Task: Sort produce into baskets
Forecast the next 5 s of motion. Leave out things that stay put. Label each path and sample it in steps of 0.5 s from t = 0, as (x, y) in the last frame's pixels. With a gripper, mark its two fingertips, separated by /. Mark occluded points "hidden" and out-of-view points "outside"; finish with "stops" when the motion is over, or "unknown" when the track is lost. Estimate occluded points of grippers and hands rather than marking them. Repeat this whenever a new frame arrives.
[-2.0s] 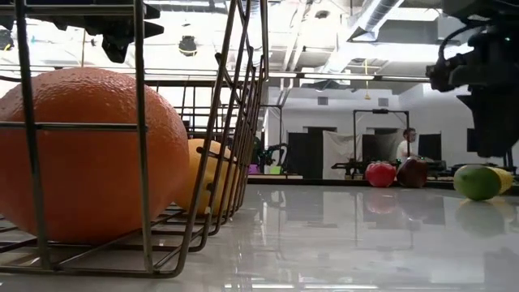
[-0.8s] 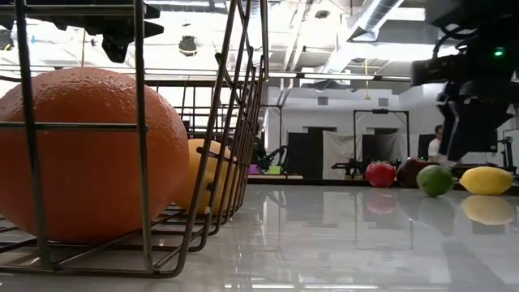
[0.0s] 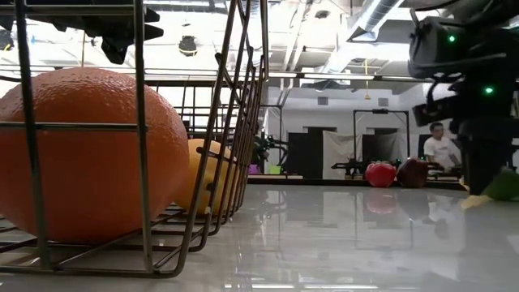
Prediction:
green lime: (501, 185) (517, 182) hidden (513, 181) (514, 176) (458, 139) hidden (216, 28) (204, 100) (201, 118) (201, 118)
robot's right gripper: (472, 194)/(467, 183) (489, 185)/(498, 174) outside outside outside/(510, 182) (501, 167)/(470, 159) outside/(305, 24) outside/(203, 17) (272, 28)/(270, 63) (437, 126)/(427, 117) (473, 159)/(475, 146)

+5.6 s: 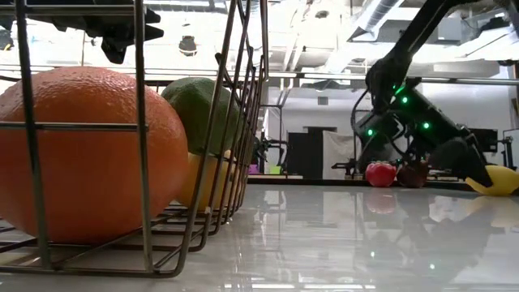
yellow lemon: (494, 181) (472, 168) (343, 36) hidden (185, 97) hidden hidden hidden hidden hidden hidden
dark red apple: (412, 173) (412, 173) (412, 173) (412, 173) (412, 173) (412, 173) (412, 173) (409, 168) (406, 162) (401, 148) (311, 25)
robot's right gripper: (495, 184)/(494, 172) (491, 173)/(487, 167) (339, 39)/(337, 70) outside/(235, 9) (269, 19)/(263, 60) (346, 148)/(352, 142) (380, 158)/(384, 146) (406, 169)/(411, 157) (421, 186)/(420, 173) (412, 155)/(414, 154) (327, 15)/(307, 70)

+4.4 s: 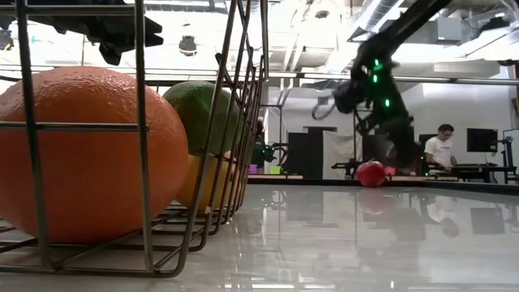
green lime: (203, 121) (203, 121) (199, 134) (195, 146) (195, 150) stops
dark red apple: (404, 157) (330, 51) (215, 49) hidden hidden hidden hidden hidden hidden hidden hidden
bright red tomato: (371, 174) (375, 174) (379, 174) (382, 174) (382, 174) (382, 174) (383, 174) (367, 152) (309, 37) hidden hidden
large orange: (86, 156) (86, 156) (70, 151) (57, 148) stops
robot's left gripper: (162, 39)/(162, 30) (162, 37)/(160, 27) (162, 35)/(160, 25) (162, 34)/(160, 24) (162, 35)/(160, 25) (162, 36)/(161, 27) (162, 37)/(161, 28) (162, 39)/(160, 30) (163, 33)/(161, 22) (163, 27)/(161, 16) (161, 20)/(158, 9)
robot's right gripper: (413, 165)/(413, 159) (354, 61)/(341, 103) outside/(219, 4) (282, 62)/(275, 82) (347, 150)/(354, 140) (366, 162)/(382, 157) (375, 182)/(390, 176) (369, 162)/(378, 164) (298, 33)/(296, 69) outside outside/(251, 15)

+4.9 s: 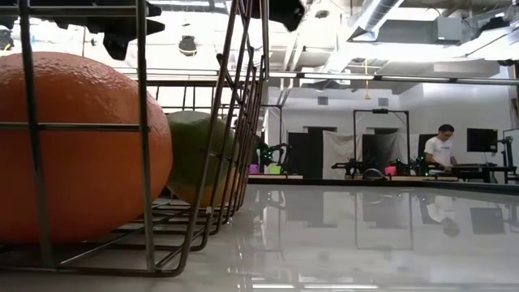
robot's left gripper: (163, 26)/(161, 15) (144, 12)/(140, 0) (139, 13)/(137, 2) (137, 20)/(137, 11) (127, 26)/(125, 17) (131, 51)/(129, 43) (121, 31)/(110, 23) (126, 61)/(116, 52) (126, 68)/(115, 61) stops
robot's right gripper: outside/(230, 9) (317, 30)/(313, 60) (371, 66)/(365, 91) (377, 65)/(370, 90) (394, 75)/(388, 98) (412, 55)/(403, 79) (413, 62)/(405, 85) stops

